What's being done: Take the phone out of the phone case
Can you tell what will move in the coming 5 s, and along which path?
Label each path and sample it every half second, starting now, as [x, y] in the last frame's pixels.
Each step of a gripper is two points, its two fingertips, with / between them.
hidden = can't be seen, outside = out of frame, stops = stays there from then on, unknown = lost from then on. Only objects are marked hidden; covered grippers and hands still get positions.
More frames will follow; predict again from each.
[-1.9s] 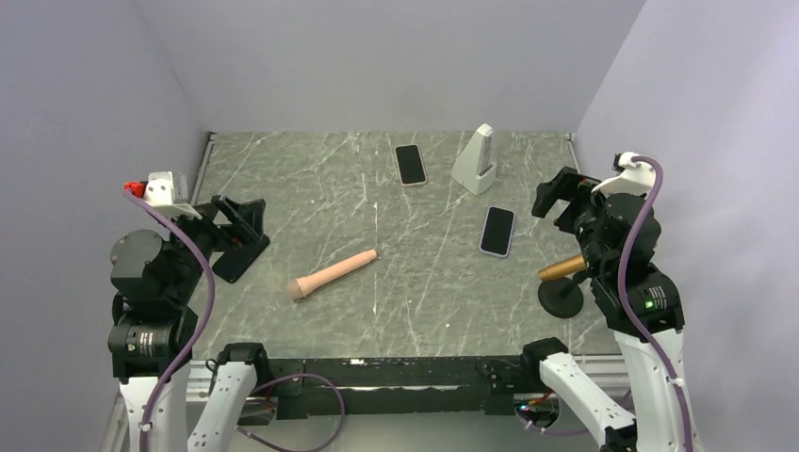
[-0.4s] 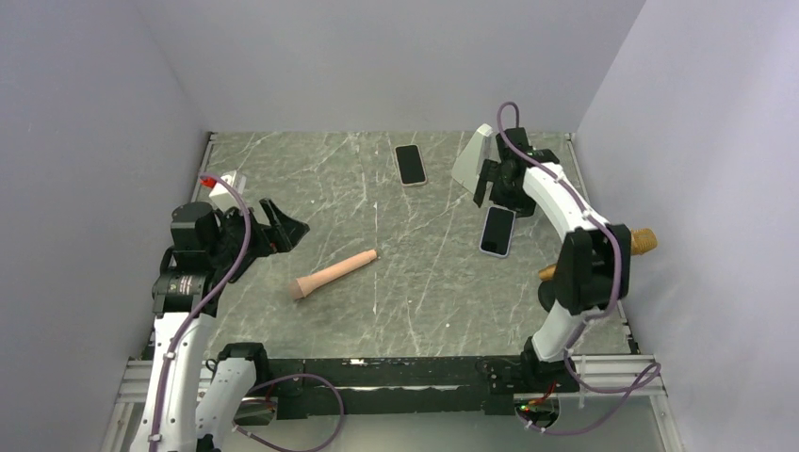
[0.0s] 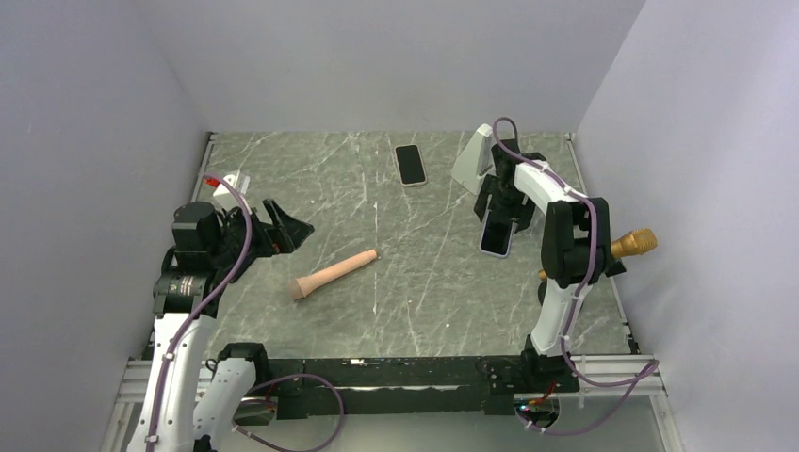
black smartphone: [497, 231] [497, 231] [494, 231] [455, 233] [423, 239] [408, 244] [403, 245] [391, 240] [390, 246] [392, 256] [392, 256]
lavender phone case: [497, 231] [497, 231] [494, 231] [455, 233] [423, 239] [408, 244] [403, 245] [391, 240] [390, 246] [392, 256] [392, 256]
robot's left gripper: [282, 229]/[311, 226] [284, 229]/[313, 228] [292, 231]/[320, 229] [357, 257]/[381, 261] [378, 264]/[398, 268] [388, 262]/[403, 266] [391, 261]/[397, 262] [381, 254]/[383, 255] [378, 280]/[378, 281] [375, 272]/[375, 273] [376, 273]/[376, 274]
robot's right gripper: [483, 221]/[516, 232] [481, 227]/[512, 238] [481, 228]/[505, 237] [448, 229]/[470, 238] [409, 234]/[426, 249] [398, 238]/[415, 253] [391, 241]/[408, 256] [395, 222]/[422, 225] [411, 243]/[418, 237] [409, 250]/[411, 245] [408, 244]/[407, 242]

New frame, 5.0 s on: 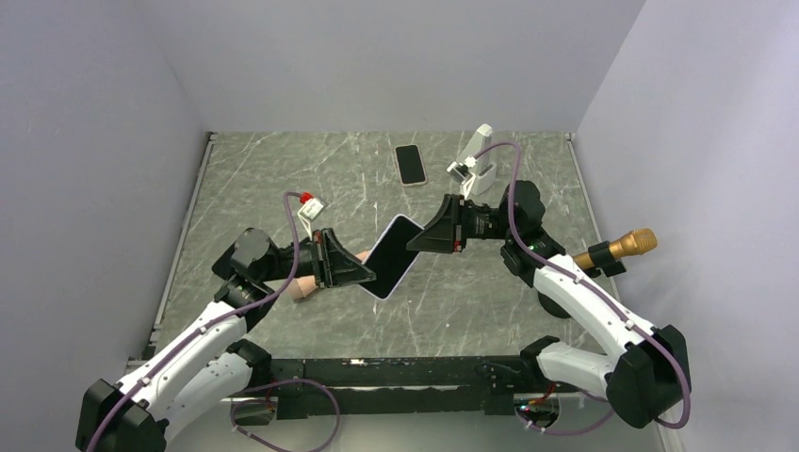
black smartphone: [392, 256] [392, 245] [394, 243] [396, 246] [397, 228] [394, 210] [393, 204] [393, 198] [393, 185] stops
lavender phone case: [392, 256] [392, 245] [394, 243] [396, 246] [397, 228] [394, 210] [393, 204] [393, 198] [393, 185] stops
robot's left gripper: [376, 273]/[376, 274] [355, 257]/[360, 267] [360, 261]/[362, 264] [364, 268]/[364, 269] [364, 254]/[364, 255] [363, 230]/[363, 230] [357, 221]/[356, 220] [354, 221]/[355, 222] [372, 226]/[376, 229] [373, 215]/[378, 217] [376, 213]/[378, 214]
robot's right gripper: [407, 244]/[407, 242] [410, 233]/[410, 233] [411, 231]/[411, 231] [414, 233]/[413, 233] [415, 220]/[413, 221] [412, 200]/[410, 202] [413, 194]/[412, 196] [413, 187]/[412, 189] [414, 178]/[413, 181] stops

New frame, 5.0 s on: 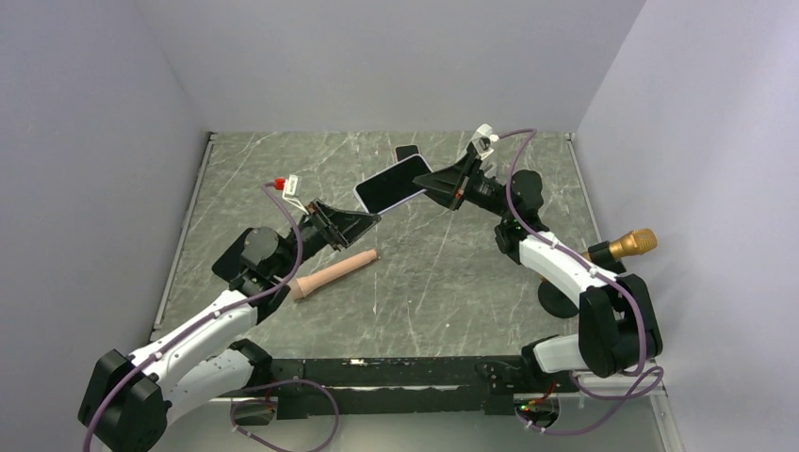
black smartphone: [393, 185] [394, 177] [394, 176] [392, 183] [392, 189] [393, 192] [394, 192] [392, 202] [393, 212] [390, 212] [376, 194]
lavender phone case: [393, 185] [394, 178] [394, 177] [392, 183] [392, 189] [393, 192] [394, 192] [392, 202] [393, 212] [390, 212] [376, 194]
robot's left gripper: [376, 214]/[378, 214] [375, 205]/[375, 206] [374, 211]/[374, 211] [359, 226]/[365, 228] [356, 214]/[360, 218] [351, 206]/[359, 207] [355, 205]/[364, 204] [359, 218]/[367, 218] [370, 236]/[372, 237] [372, 239]/[372, 239] [362, 219]/[363, 219]
robot's right gripper: [413, 180]/[413, 182] [416, 172]/[415, 175] [416, 171]/[414, 174] [416, 178]/[414, 180] [413, 184]/[412, 186] [413, 187]/[413, 189] [414, 186]/[413, 188] [410, 195]/[409, 196] [409, 206]/[409, 206] [404, 204]/[404, 204] [399, 201]/[395, 209]

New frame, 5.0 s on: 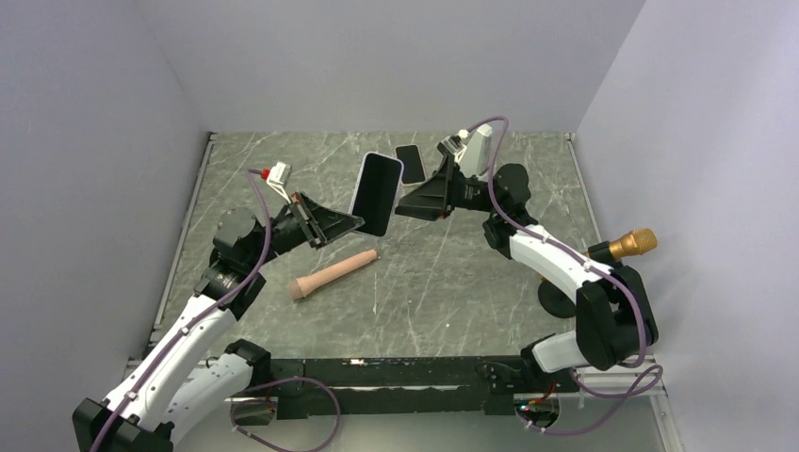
black smartphone: [376, 194] [367, 185] [363, 181] [363, 180] [360, 177] [353, 174] [341, 169] [336, 169] [343, 176] [350, 184] [357, 189]
lavender phone case: [376, 194] [367, 185] [363, 181] [363, 180] [360, 177] [353, 174] [341, 169] [336, 169] [343, 177] [350, 186] [356, 192]
robot's left gripper: [362, 219]/[362, 219] [357, 209]/[358, 209] [355, 206]/[354, 205] [354, 205]/[354, 205] [353, 204]/[353, 203] [348, 201]/[348, 201] [343, 198]/[343, 198] [343, 200]/[343, 199] [355, 206]/[356, 206] [364, 217]/[364, 217] [363, 214]/[363, 213]
robot's right gripper: [399, 201]/[395, 209] [384, 221]/[383, 222] [377, 225]/[376, 226] [372, 224]/[371, 224] [367, 219]/[366, 219] [363, 211]/[363, 212] [357, 201]/[357, 202] [356, 197]/[356, 198] [362, 197]/[362, 198] [373, 215]/[373, 216] [371, 220]/[372, 220]

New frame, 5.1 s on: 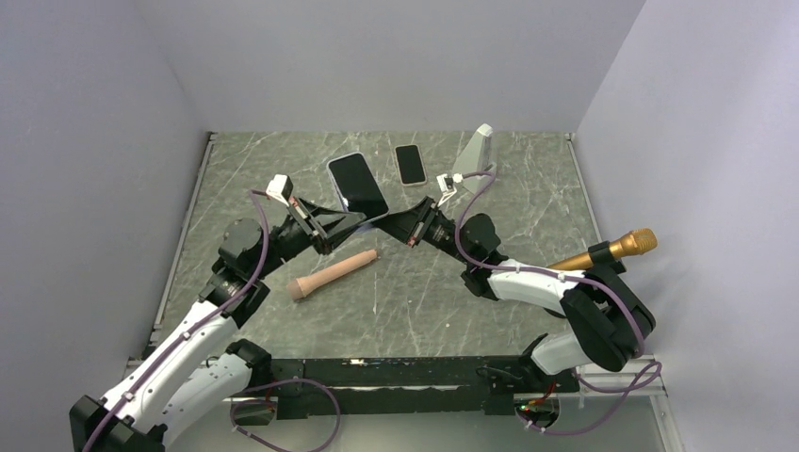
black smartphone: [358, 189] [357, 194] [366, 201] [332, 194] [299, 203] [264, 187] [253, 173] stops
lavender phone case: [357, 192] [362, 196] [379, 184] [406, 208] [419, 221] [425, 228] [427, 232] [427, 236] [446, 240] [478, 234] [481, 240]
robot's left gripper: [363, 215]/[363, 214] [360, 221]/[360, 220] [368, 229]/[369, 228] [332, 217]/[332, 216] [313, 222]/[313, 221] [281, 189]/[281, 188] [272, 173]/[271, 168] [277, 188]/[272, 159] [277, 204]/[288, 174] [264, 240]/[292, 226] [271, 246]/[300, 233]
robot's right gripper: [372, 221]/[373, 220] [385, 217]/[386, 217] [397, 202]/[399, 203] [430, 228]/[433, 228] [438, 236]/[441, 236] [444, 243]/[447, 244] [445, 248]/[448, 248] [445, 251]/[448, 251] [460, 250]/[464, 252] [486, 240]/[489, 242] [484, 237]/[503, 247]

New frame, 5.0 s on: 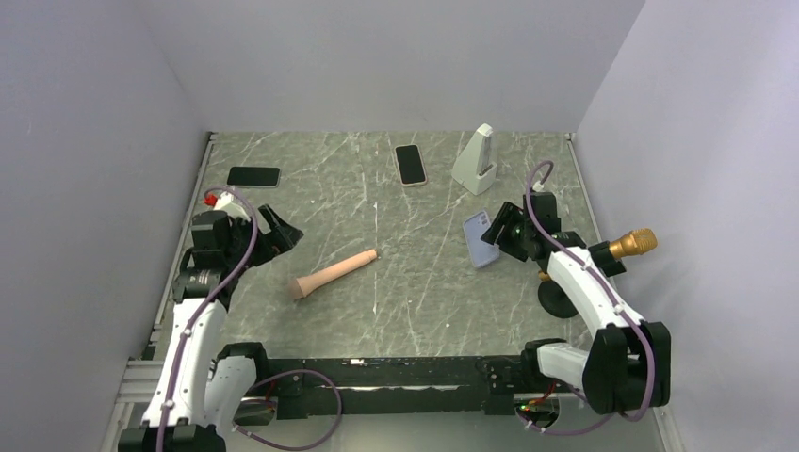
phone in black case: [241, 255] [241, 255] [241, 255] [243, 256] [247, 257] [248, 256] [248, 256] [248, 256] [248, 256] [257, 254] [293, 249]
robot's left gripper: [271, 246]/[300, 233] [238, 235]/[264, 212] [209, 241]/[239, 223] [218, 259]/[248, 242] [232, 266]/[264, 252] [233, 266]/[268, 258] [229, 262]/[265, 256] [231, 262]/[266, 256] [237, 261]/[263, 257] [231, 252]/[259, 249] [267, 226]/[297, 232]
robot's right gripper: [484, 237]/[503, 247] [471, 231]/[499, 235] [449, 251]/[472, 245] [448, 253]/[470, 243] [448, 254]/[469, 243] [448, 255]/[469, 243] [448, 254]/[469, 243] [448, 254]/[469, 244] [448, 253]/[468, 244] [446, 248]/[467, 241] [441, 239]/[463, 241]

